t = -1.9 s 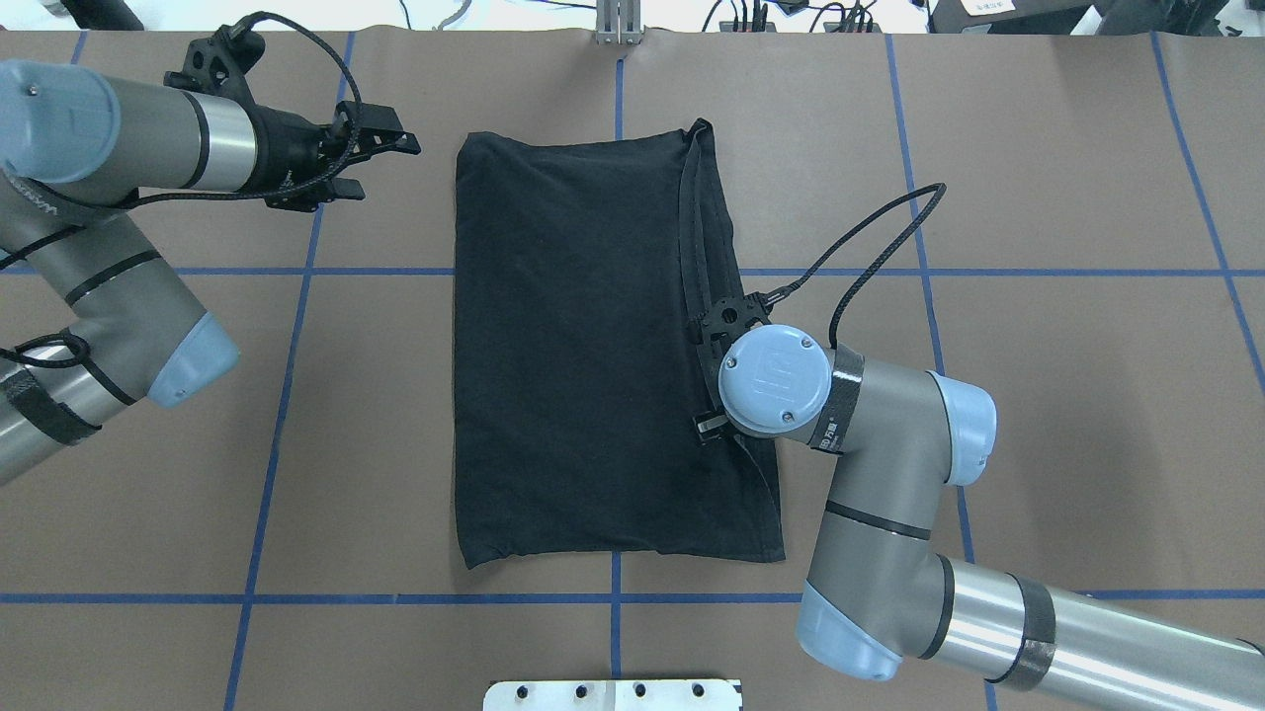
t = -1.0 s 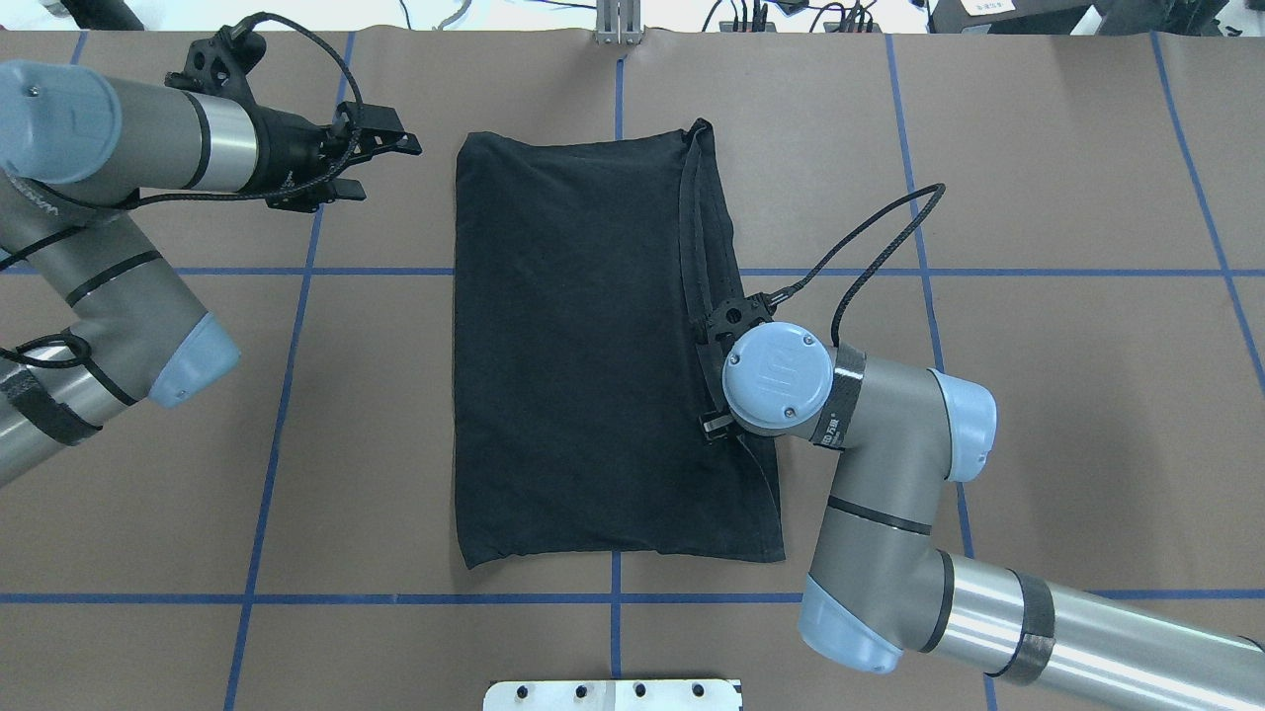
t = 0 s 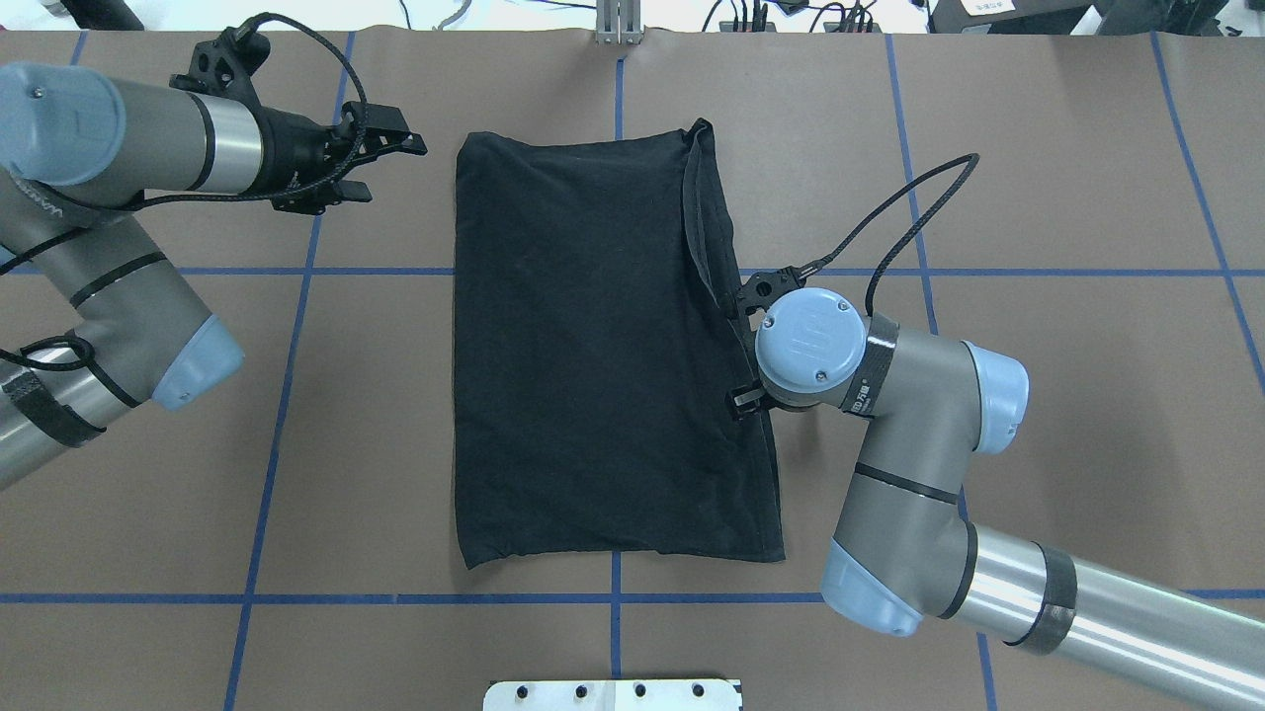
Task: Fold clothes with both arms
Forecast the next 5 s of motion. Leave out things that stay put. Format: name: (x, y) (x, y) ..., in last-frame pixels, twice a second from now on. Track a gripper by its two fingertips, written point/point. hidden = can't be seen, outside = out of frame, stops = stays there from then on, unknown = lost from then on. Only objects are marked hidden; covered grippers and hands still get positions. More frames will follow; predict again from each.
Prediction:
robot's left gripper: (370, 191)/(422, 149) (370, 192)/(421, 150) (368, 193)/(420, 152) (368, 193)/(420, 151) (367, 195)/(418, 154) (367, 194)/(419, 152) (371, 193)/(422, 151) (372, 192)/(424, 150) (384, 194)/(436, 151) (395, 234)/(451, 191) (444, 373)/(498, 329)
robot's right gripper: (761, 406)/(827, 378) (761, 401)/(829, 374) (746, 393)/(814, 366) (721, 364)/(788, 339) (702, 315)/(767, 291) (703, 287)/(767, 264) (733, 271)/(796, 248) (743, 256)/(807, 234) (716, 254)/(783, 234) (707, 274)/(781, 268) (717, 306)/(794, 314)

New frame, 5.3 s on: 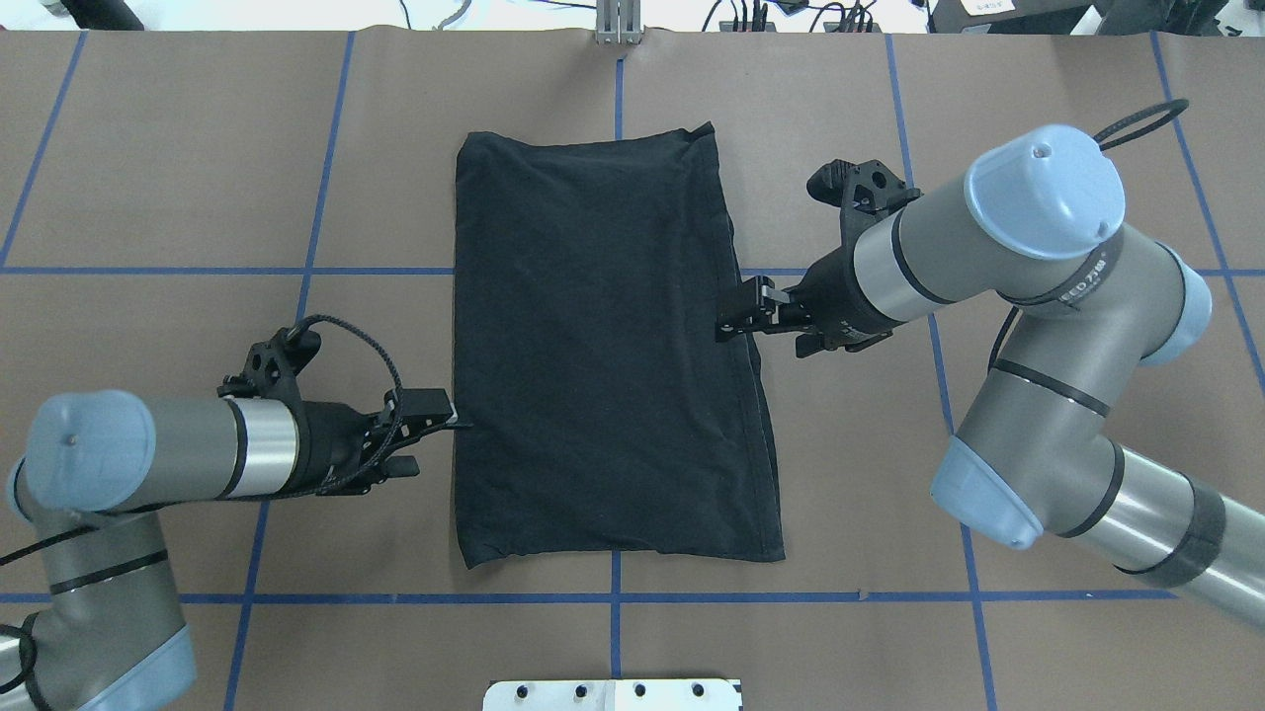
robot's left gripper: (419, 462)/(469, 421) (398, 530)/(448, 489) (434, 549)/(486, 510) (448, 566)/(502, 528) (461, 573)/(512, 539) (463, 570)/(508, 540) (479, 560)/(498, 548) (491, 545)/(493, 544) (500, 541)/(501, 540) stops
robot's right gripper: (720, 334)/(794, 348) (713, 355)/(784, 372) (713, 356)/(784, 374) (712, 360)/(783, 378) (711, 360)/(782, 378) (712, 360)/(783, 378) (713, 360)/(784, 378) (721, 365)/(791, 384) (701, 413)/(771, 444) (705, 478)/(775, 504) (712, 499)/(784, 524)

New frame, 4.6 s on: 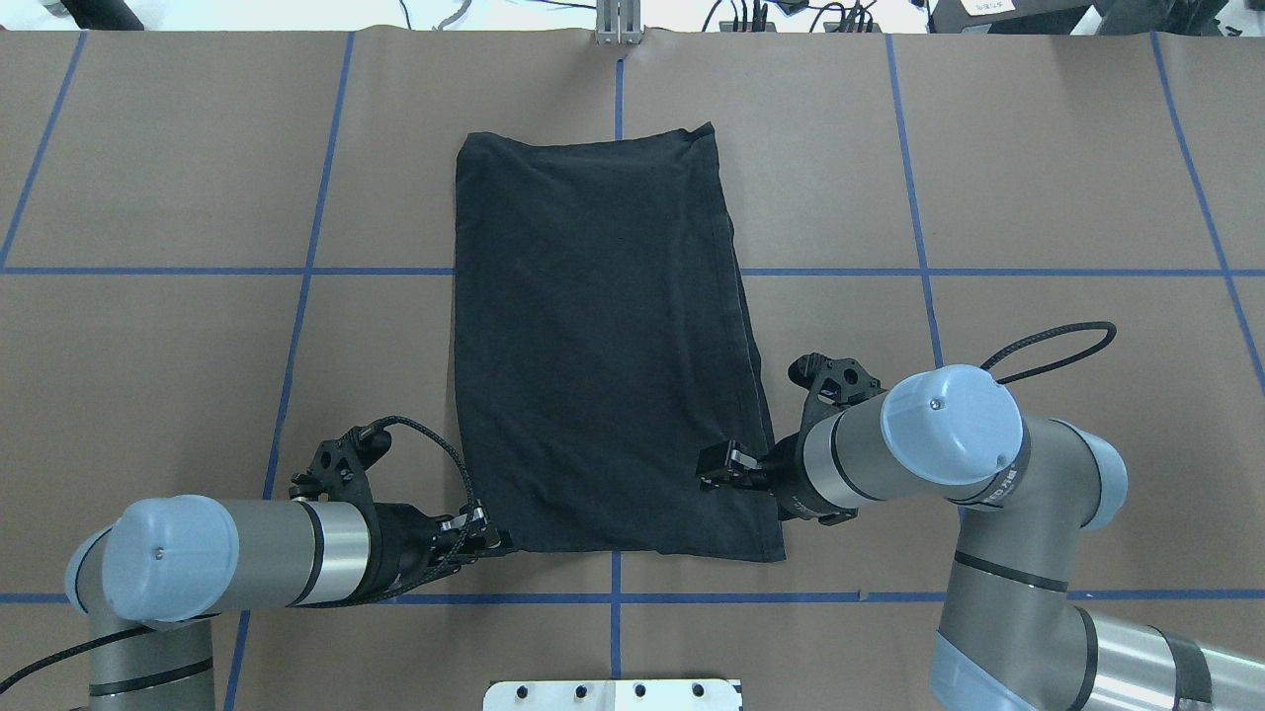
black folded shirt: (607, 350) (607, 350) (607, 350) (607, 350) (607, 350) (607, 350) (607, 349) (607, 348) (607, 352) (609, 360) (618, 396)
robot's left gripper: (506, 542)/(508, 541) (509, 543)/(510, 542) (509, 542)/(511, 541) (509, 542)/(511, 541) (510, 541)/(511, 540) (510, 541)/(512, 539) (510, 539)/(512, 538) (509, 538)/(511, 537) (509, 532)/(510, 531) (509, 542)/(511, 541) (487, 570)/(488, 569)
robot's right gripper: (706, 485)/(777, 511) (713, 502)/(784, 526) (715, 513)/(786, 536) (718, 516)/(788, 539) (718, 520)/(783, 541) (721, 525)/(776, 543) (729, 529)/(761, 539) (730, 530)/(744, 535) (732, 528)/(733, 529) (762, 555)/(764, 556) (780, 605)/(782, 606)

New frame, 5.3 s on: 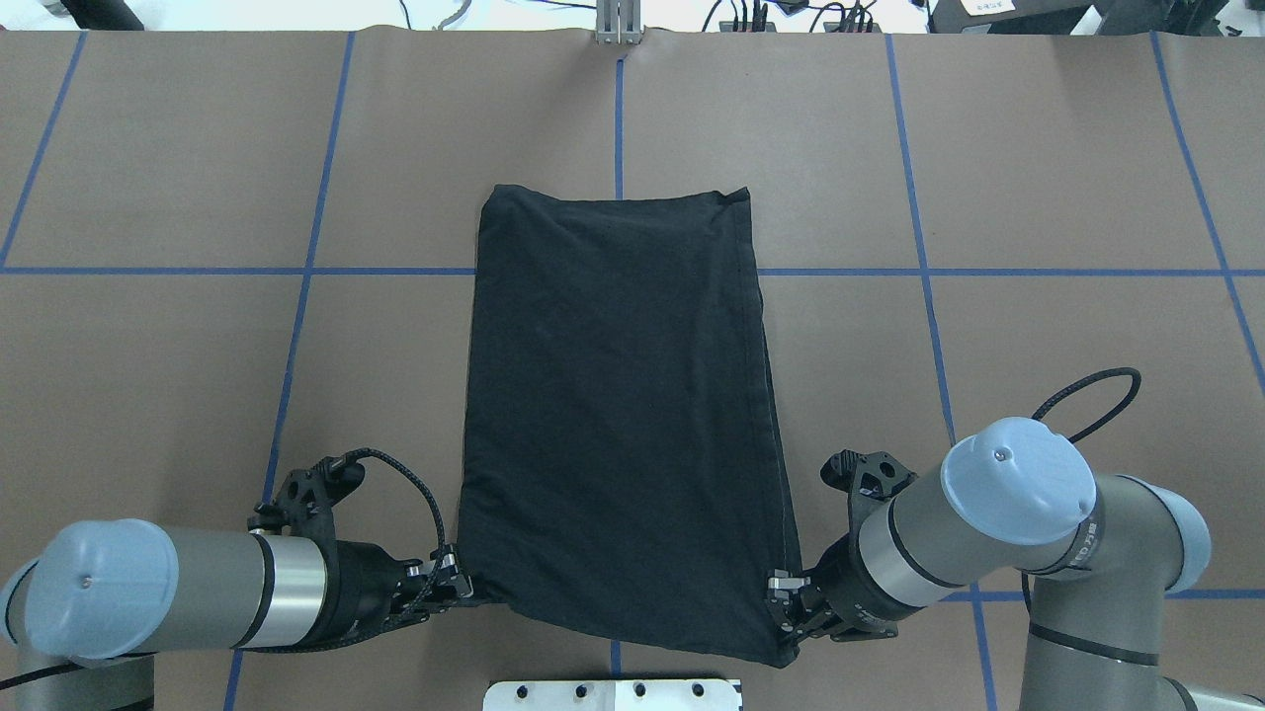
black folded shirt: (625, 423) (630, 450) (632, 407) (631, 350) (623, 325) (618, 312) stops
robot's left gripper: (481, 610)/(482, 609) (487, 650)/(489, 650) (479, 528)/(480, 527) (512, 327)/(513, 325) (471, 213)/(473, 212) (485, 197)/(486, 196) (496, 192)/(498, 191) (475, 190)/(508, 172) (440, 179)/(498, 145) (354, 199)/(413, 173) (211, 142)/(282, 134)
robot's right gripper: (780, 654)/(782, 654) (775, 659)/(777, 659) (772, 510)/(774, 511) (774, 373)/(776, 374) (779, 276)/(780, 277) (766, 238)/(768, 239) (761, 218)/(764, 221) (745, 172)/(783, 204) (729, 147)/(786, 196) (795, 125)/(855, 171) (951, 131)/(1024, 146)

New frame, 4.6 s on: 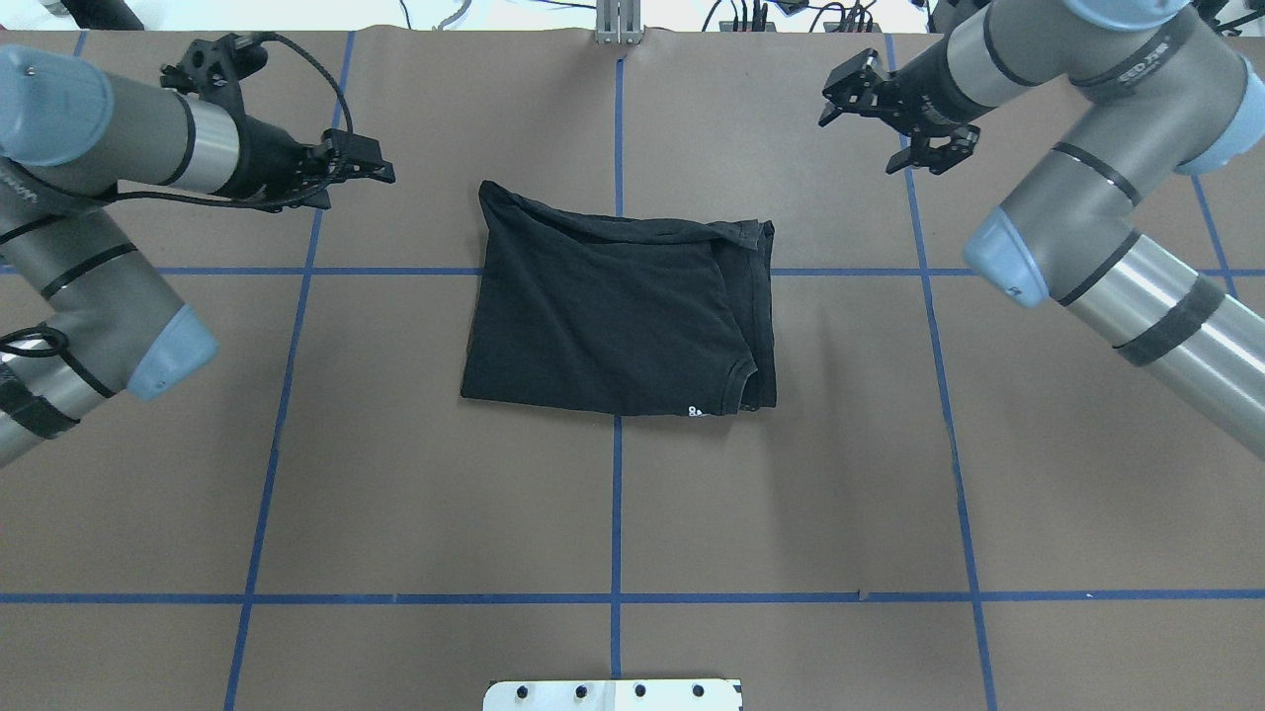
robot's left gripper: (327, 196)/(387, 173) (181, 129)/(254, 124) (48, 90)/(129, 96) (17, 59)/(98, 80) outside/(50, 116) outside outside outside outside outside outside
robot's right gripper: (828, 122)/(890, 164) (975, 139)/(1049, 147) (1106, 167)/(1179, 165) (1199, 184)/outside outside outside outside outside outside outside outside

